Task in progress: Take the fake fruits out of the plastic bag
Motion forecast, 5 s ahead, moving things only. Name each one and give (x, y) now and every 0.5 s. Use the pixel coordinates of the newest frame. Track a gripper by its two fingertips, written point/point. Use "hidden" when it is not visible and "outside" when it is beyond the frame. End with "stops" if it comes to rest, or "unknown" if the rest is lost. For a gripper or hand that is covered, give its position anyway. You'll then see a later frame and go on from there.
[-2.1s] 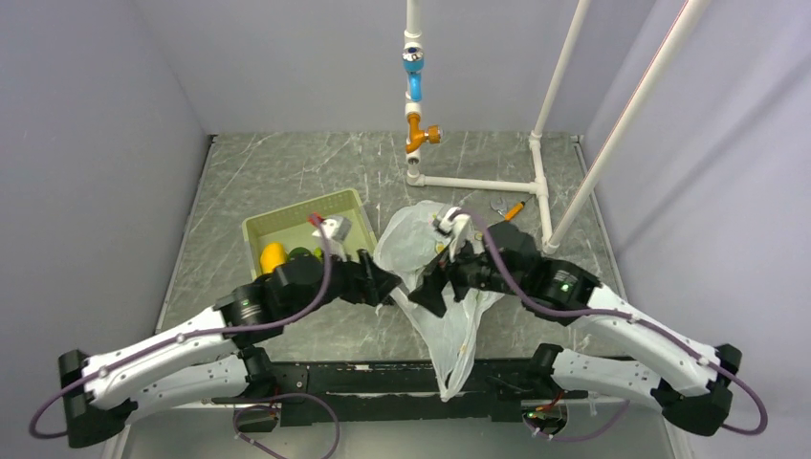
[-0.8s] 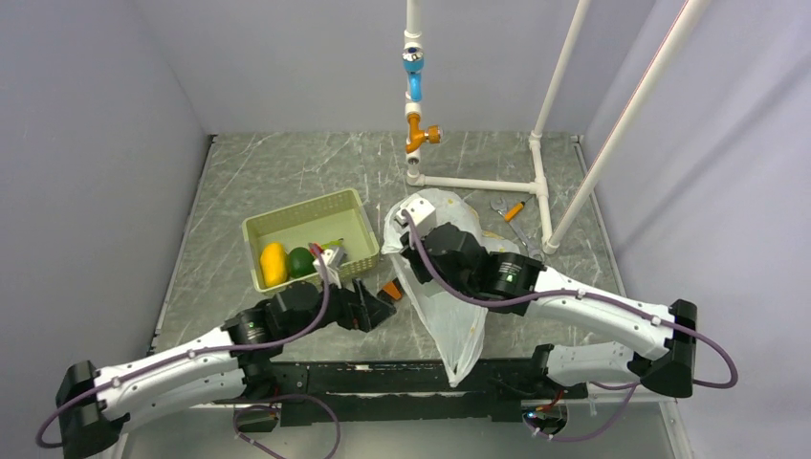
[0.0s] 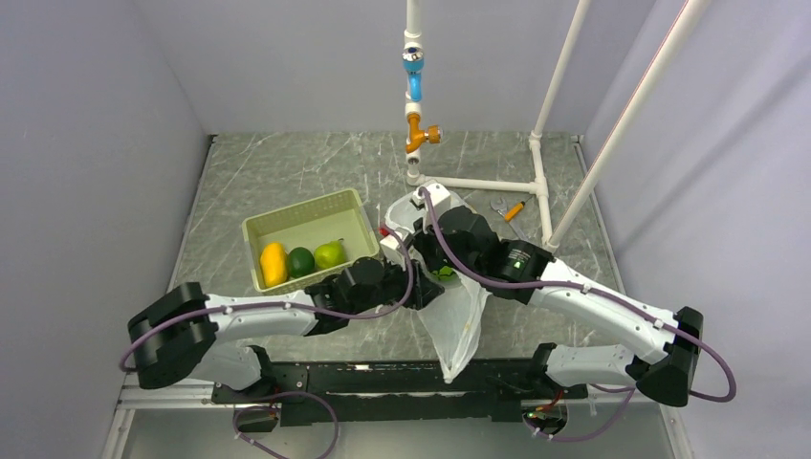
white plastic bag with lemon print: (447, 268) (454, 260) (456, 254) (462, 250) (457, 259) (455, 265) (459, 265) (454, 271) (459, 280) (464, 289) (463, 289)
small striped green watermelon: (444, 266) (433, 264) hidden hidden hidden hidden (422, 299) (385, 276) (342, 268) (307, 262) (324, 256)
robot's left gripper: (431, 282)/(444, 289) (428, 263)/(453, 271) (432, 254)/(464, 263) (440, 247)/(470, 256) (439, 258)/(460, 268) (428, 286)/(447, 300) (411, 297)/(429, 314) (367, 268)/(391, 279) (306, 262)/(335, 259) (289, 258)/(316, 250) (309, 250)/(335, 244)
robot's right gripper: (414, 244)/(415, 243) (426, 242)/(427, 242) (440, 237)/(440, 237) (450, 234)/(451, 233) (447, 241)/(448, 240) (444, 240)/(444, 240) (466, 234)/(467, 234) (459, 263)/(460, 263) (436, 280)/(437, 280) (432, 276)/(432, 275) (430, 276)/(431, 275)

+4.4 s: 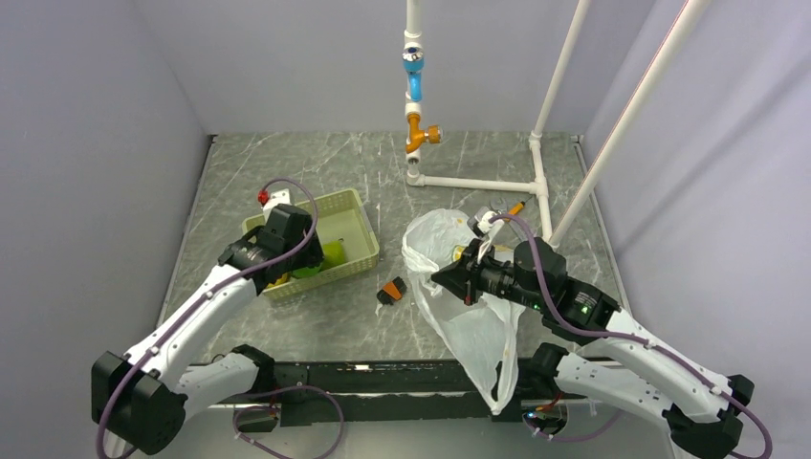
white plastic bag with lemon print: (464, 289) (463, 289) (463, 289) (463, 289) (460, 286) (458, 283) (461, 281) (463, 280) (451, 280) (434, 279) (429, 279)
small striped green watermelon: (305, 262) (322, 257) (338, 252) (354, 246) stops
robot's left gripper: (289, 259)/(317, 251) (302, 252)/(328, 246) (337, 238)/(360, 233) (337, 244)/(367, 237) (336, 244)/(363, 243) (401, 296)/(416, 313) (434, 290)/(448, 302) (438, 281)/(447, 287) stops
robot's right gripper: (432, 275)/(433, 275) (430, 276)/(431, 275) (431, 276)/(431, 275) (431, 275)/(432, 275) (423, 268)/(424, 268) (415, 248)/(416, 248) (411, 237)/(412, 237) (409, 235)/(409, 234) (410, 232)/(413, 231) (445, 256)/(484, 247) (445, 277)/(467, 275)

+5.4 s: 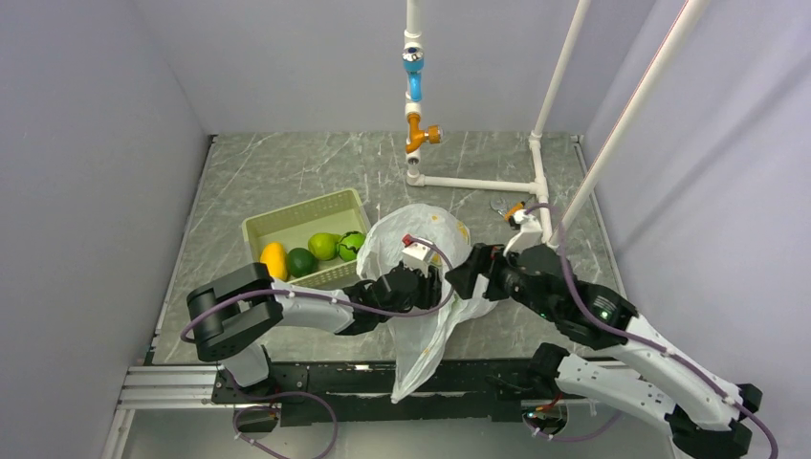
white plastic bag with lemon print: (424, 279) (424, 276) (424, 273) (428, 272) (446, 275) (453, 278) (456, 281) (456, 285) (455, 291) (454, 296) (458, 284)
robot's left gripper: (434, 280)/(446, 286) (431, 274)/(443, 278) (431, 276)/(445, 280) (419, 273)/(439, 278) (438, 263)/(469, 271) (453, 255)/(467, 258) (437, 256)/(443, 258) (404, 268)/(424, 278) (373, 278)/(405, 286) (337, 277)/(367, 282) (305, 291)/(331, 291)
robot's right gripper: (449, 273)/(482, 269) (452, 285)/(486, 280) (455, 286)/(456, 286) (449, 288)/(449, 288) (455, 303)/(455, 303) (466, 304)/(466, 303) (472, 302)/(473, 302) (486, 308)/(487, 309) (480, 298)/(510, 301) (428, 255)/(463, 232) (396, 317)/(407, 278)

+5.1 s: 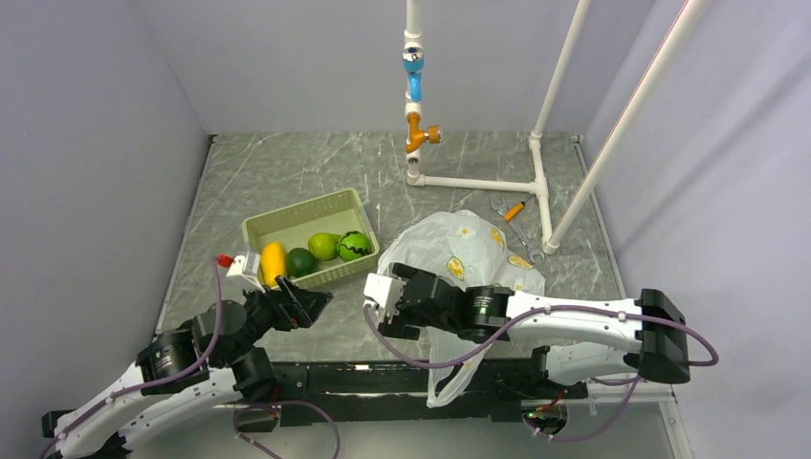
white plastic bag with lemon print: (459, 282) (459, 280) (462, 285) (465, 290) (468, 291) (448, 277) (448, 260) (444, 258) (439, 263) (431, 265) (429, 270)
robot's left gripper: (305, 293)/(331, 293) (315, 300)/(343, 300) (346, 298)/(369, 308) (409, 309)/(421, 333) (425, 300)/(441, 316) (402, 301)/(419, 307) (424, 287)/(448, 303) (423, 293)/(447, 308) (424, 294)/(447, 309) (401, 304)/(426, 314) (399, 293)/(427, 303)
robot's right gripper: (393, 318)/(403, 280) (387, 300)/(392, 287) (393, 262)/(393, 261) (386, 265)/(386, 264) (385, 246)/(386, 245) (412, 218)/(413, 217) (408, 233)/(436, 211) (448, 260)/(486, 249) (428, 270)/(467, 256) (470, 247)/(470, 246) (460, 277)/(460, 277)

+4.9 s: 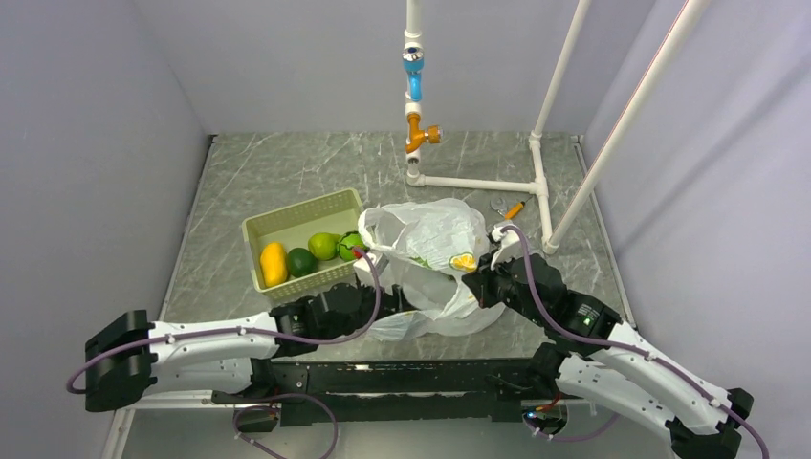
white plastic bag with lemon print: (431, 268) (423, 283) (435, 284) (435, 287) (436, 297) (441, 293) (443, 282) (441, 279) (449, 282) stops
robot's left gripper: (400, 301)/(425, 313) (406, 276)/(431, 288) (411, 313)/(433, 326) (414, 316)/(438, 329) (426, 306)/(453, 316) (425, 296)/(446, 306) (437, 278)/(455, 286) (422, 272)/(445, 278) (411, 269)/(440, 273) stops
robot's right gripper: (463, 276)/(464, 276) (442, 287)/(442, 287) (470, 284)/(470, 284) (474, 295)/(501, 303) (463, 318)/(500, 329) (482, 328)/(484, 329) (477, 321)/(477, 321) (482, 318)/(482, 318) (467, 286)/(505, 278) (448, 272)/(480, 247) (467, 252)/(468, 252)

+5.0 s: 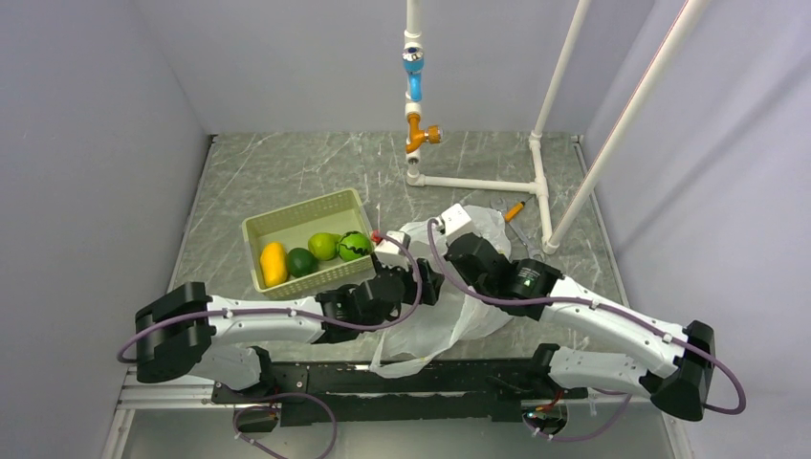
white plastic bag with lemon print: (447, 283) (444, 287) (439, 292) (415, 304) (422, 305) (429, 298) (443, 297) (460, 290) (468, 287) stops
dark purple round fruit: hidden hidden hidden hidden hidden hidden (416, 271) (361, 264) hidden (287, 235) (291, 238)
robot's left gripper: (413, 270)/(443, 275) (410, 290)/(430, 300) (413, 298)/(431, 308) (417, 277)/(446, 287) (420, 285)/(450, 294) (429, 286)/(445, 293) (411, 283)/(426, 293) (356, 282)/(374, 290) (292, 249)/(312, 249) (282, 240)/(300, 236) (290, 244)/(308, 241)
robot's right gripper: (468, 254)/(470, 253) (437, 247)/(437, 246) (431, 245)/(431, 244) (422, 256)/(422, 255) (426, 263)/(426, 262) (438, 264)/(439, 264) (459, 254)/(460, 254) (481, 249)/(481, 249) (483, 246)/(483, 246) (484, 245)/(485, 245) (488, 239)/(488, 238)

